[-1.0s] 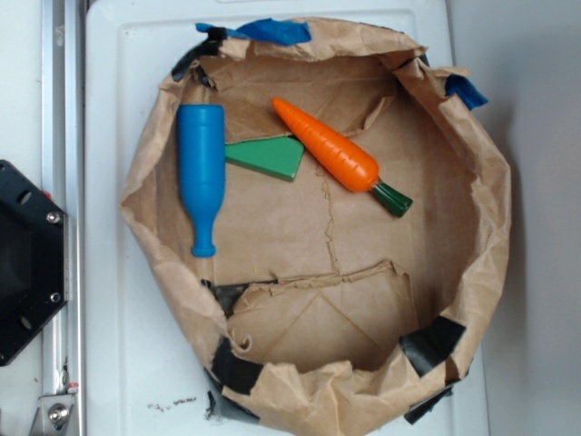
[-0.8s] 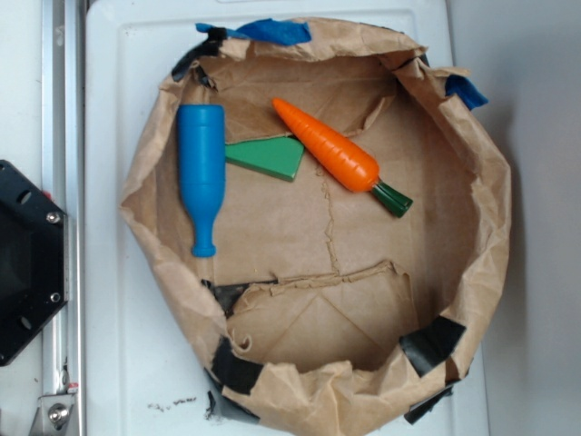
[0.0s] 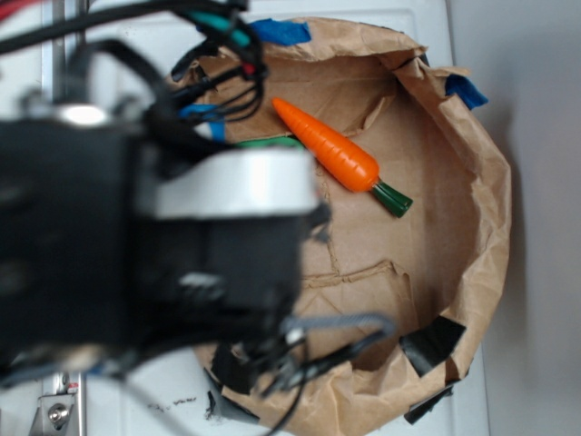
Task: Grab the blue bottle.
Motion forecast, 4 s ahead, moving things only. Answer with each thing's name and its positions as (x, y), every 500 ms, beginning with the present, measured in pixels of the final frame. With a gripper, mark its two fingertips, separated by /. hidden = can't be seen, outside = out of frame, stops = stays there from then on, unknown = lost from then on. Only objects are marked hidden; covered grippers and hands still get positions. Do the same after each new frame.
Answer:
blue plastic bottle: (202, 173) (202, 173) (202, 173) (202, 173) (201, 173) (212, 172) (232, 171) (252, 170) (285, 168)
orange toy carrot: (340, 156) (340, 156) (340, 156) (340, 156) (340, 156) (346, 157) (354, 157) (363, 158) (368, 158)
green wedge block: (268, 157) (268, 157) (268, 157) (268, 157) (268, 157) (274, 159) (285, 162) (295, 165) (301, 166)
robot's right gripper: (212, 163)/(264, 271) (242, 123)/(306, 196) (230, 125)/(291, 187) (193, 123)/(255, 183) (168, 138)/(229, 196) (191, 154)/(241, 214) (203, 160)/(249, 220) (212, 165)/(249, 217) (258, 134)/(272, 211)

